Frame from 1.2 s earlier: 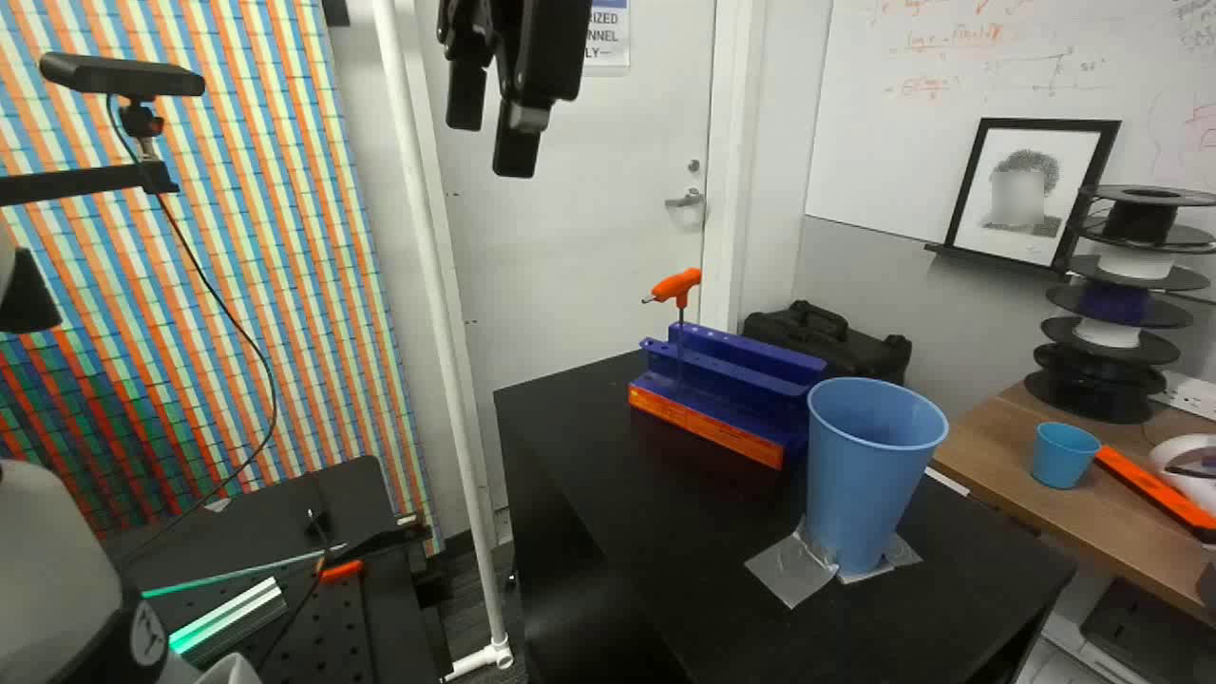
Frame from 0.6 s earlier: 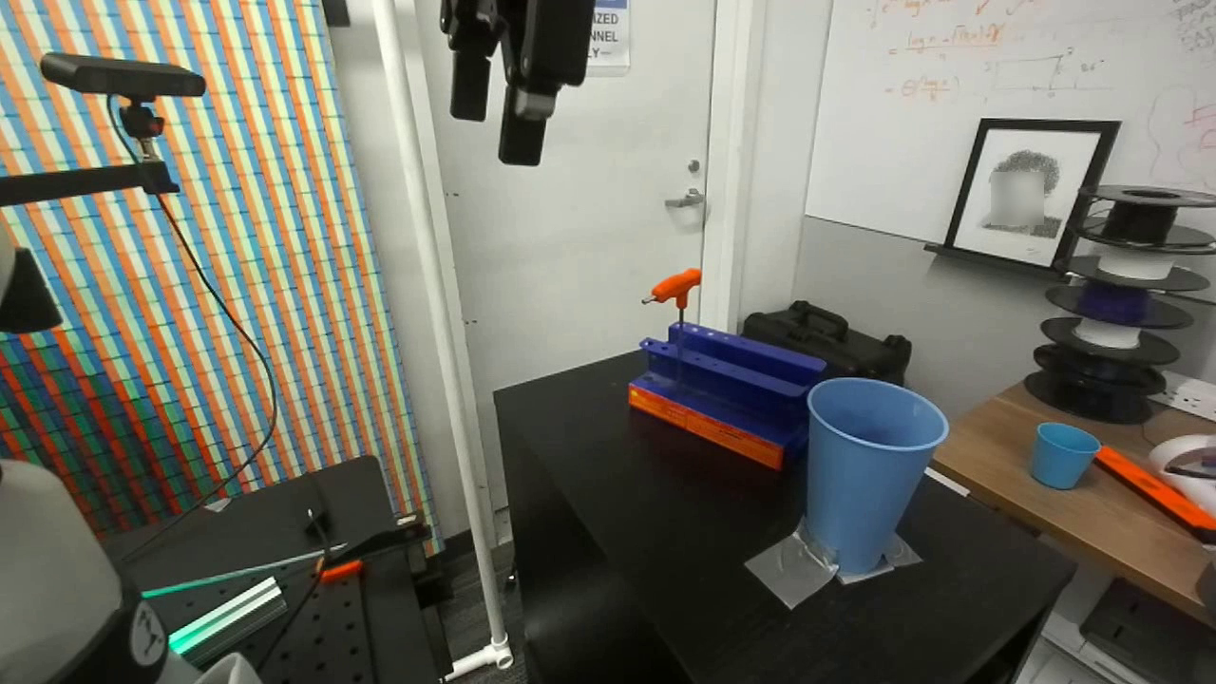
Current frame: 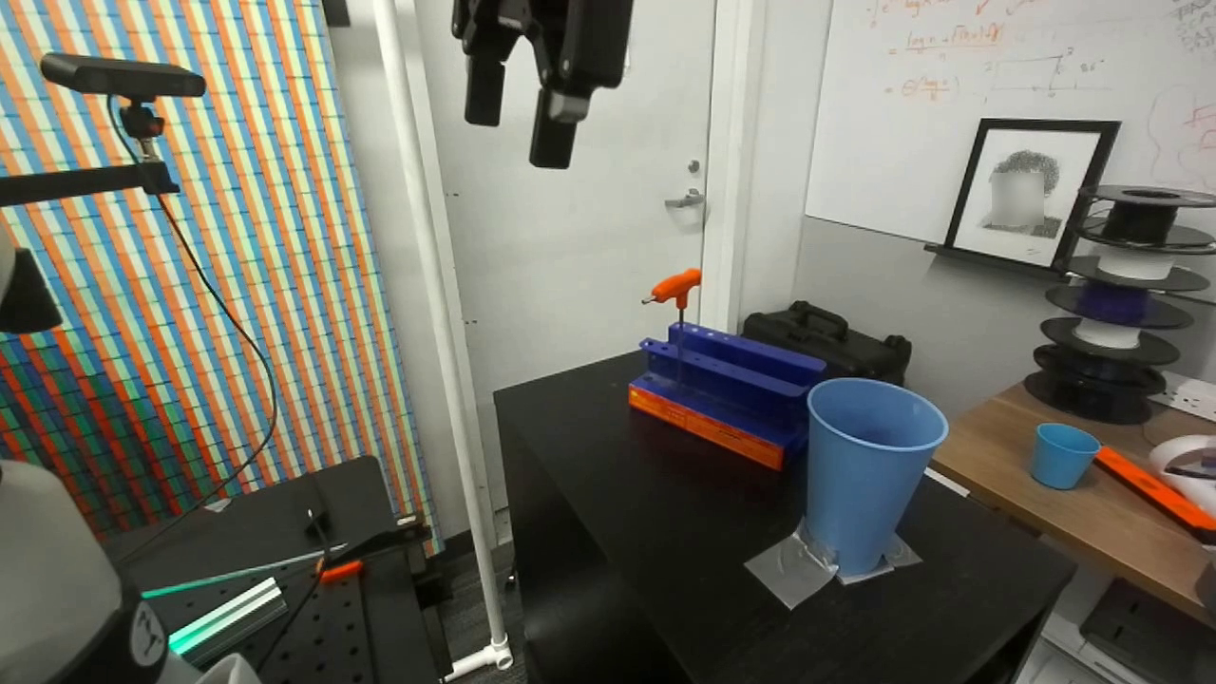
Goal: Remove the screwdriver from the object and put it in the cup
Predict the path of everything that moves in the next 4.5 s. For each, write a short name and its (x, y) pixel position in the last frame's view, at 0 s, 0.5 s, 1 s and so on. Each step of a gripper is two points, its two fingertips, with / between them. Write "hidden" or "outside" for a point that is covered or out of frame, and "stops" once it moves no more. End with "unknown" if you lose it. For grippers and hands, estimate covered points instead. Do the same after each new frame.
orange T-handle screwdriver: (678, 313) (678, 313) (678, 313) (679, 313) (687, 310) (695, 307) (724, 274) (764, 227) (812, 229) (842, 253)
blue and orange tool rack: (728, 393) (728, 393) (728, 393) (728, 393) (734, 394) (741, 395) (748, 393) stops
gripper: (546, 165)/(484, 126) (716, 186)/(624, 160) (733, 223)/(654, 204) (721, 280)/(649, 259) (707, 314)/(673, 305) (702, 309)/(688, 306) (720, 253)/(704, 252) (762, 180)/(743, 180) (855, 219)/(831, 216) (872, 268)/(819, 257)

